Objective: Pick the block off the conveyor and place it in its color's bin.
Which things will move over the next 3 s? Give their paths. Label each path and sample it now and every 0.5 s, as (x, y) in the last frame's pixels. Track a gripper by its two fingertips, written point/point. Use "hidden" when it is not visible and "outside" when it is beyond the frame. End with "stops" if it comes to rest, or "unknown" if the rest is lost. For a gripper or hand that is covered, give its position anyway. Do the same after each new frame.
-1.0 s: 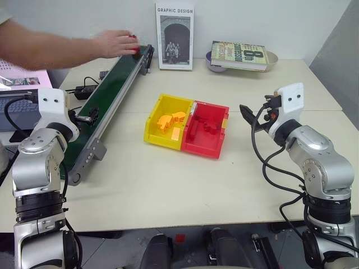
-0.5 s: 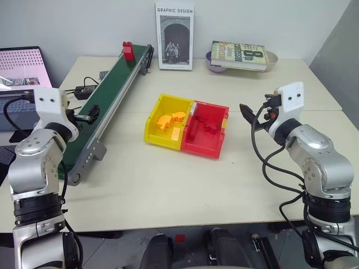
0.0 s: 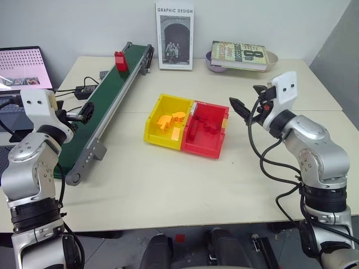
red toy block: (121, 61) (113, 72) (103, 85) (92, 101) (81, 118) (99, 101) (198, 113)
left gripper: (91, 102)/(63, 101) (94, 104)/(66, 102) (98, 104)/(72, 102) (96, 109)/(73, 106) (88, 118)/(72, 115) (106, 102)/(91, 98) (206, 118)/(195, 108)
right gripper: (229, 98)/(253, 86) (206, 104)/(224, 85) (190, 120)/(200, 95) (186, 128)/(196, 101) (184, 136)/(192, 107) (194, 136)/(204, 109) (221, 144)/(241, 123)

